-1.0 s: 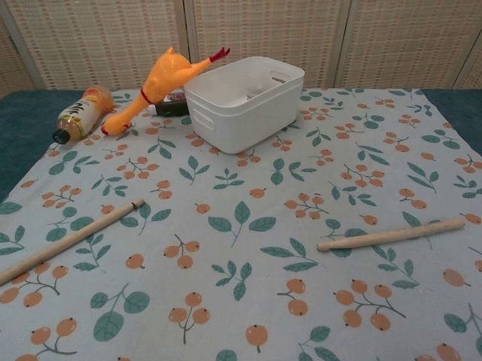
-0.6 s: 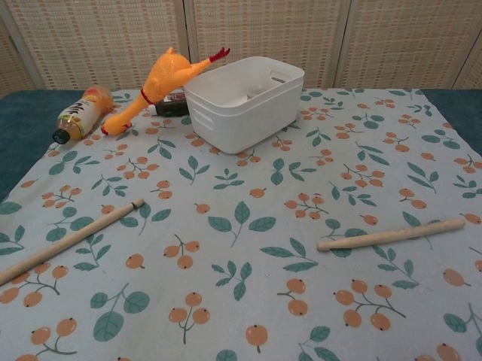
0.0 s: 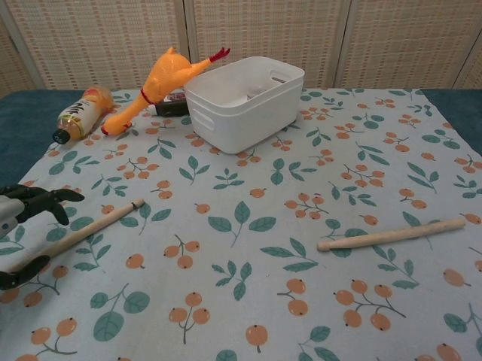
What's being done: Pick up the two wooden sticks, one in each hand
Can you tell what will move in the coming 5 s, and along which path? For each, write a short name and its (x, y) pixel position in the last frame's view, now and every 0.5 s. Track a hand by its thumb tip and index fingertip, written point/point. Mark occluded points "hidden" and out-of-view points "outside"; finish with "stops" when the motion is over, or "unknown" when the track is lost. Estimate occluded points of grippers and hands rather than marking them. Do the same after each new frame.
wooden drumstick with black ring: (66, 242) (65, 243) (58, 247) (53, 247) (48, 231) (38, 203) (22, 191) (19, 191) (18, 192) (15, 181) (31, 164)
plain wooden drumstick: (392, 236) (392, 236) (392, 236) (392, 236) (392, 236) (392, 236) (392, 236) (393, 238) (402, 248) (397, 239) (353, 194)
left robot hand: (49, 258)/(66, 223) (56, 264)/(67, 234) (51, 264)/(63, 238) (43, 260)/(54, 241) (38, 243)/(46, 227) (28, 214)/(35, 200) (7, 204)/(14, 189) (4, 203)/(10, 189) (2, 204)/(9, 190) (0, 193)/(5, 180) (20, 176)/(26, 161)
right robot hand: outside outside outside outside outside outside (441, 227)/(411, 197) (437, 246)/(417, 225) (436, 247)/(431, 234) (435, 243)/(427, 230) (390, 211)/(384, 196)

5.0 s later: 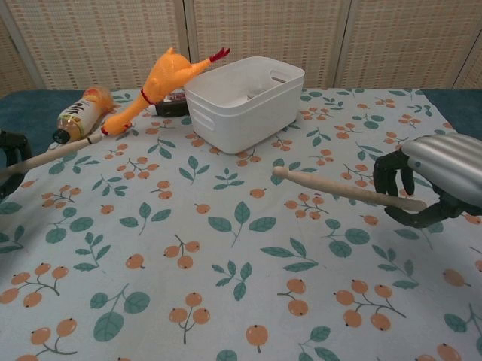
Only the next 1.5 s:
wooden drumstick with black ring: (32, 163) (70, 139) (107, 115) (117, 110)
plain wooden drumstick: (349, 191) (297, 153) (272, 124) (260, 119)
left robot hand: (22, 174)/(27, 159) (69, 150)/(72, 134) (104, 127)/(107, 109) (112, 124)/(116, 105)
right robot hand: (386, 209)/(381, 193) (329, 186)/(331, 172) (304, 165)/(307, 152) (298, 157)/(297, 141)

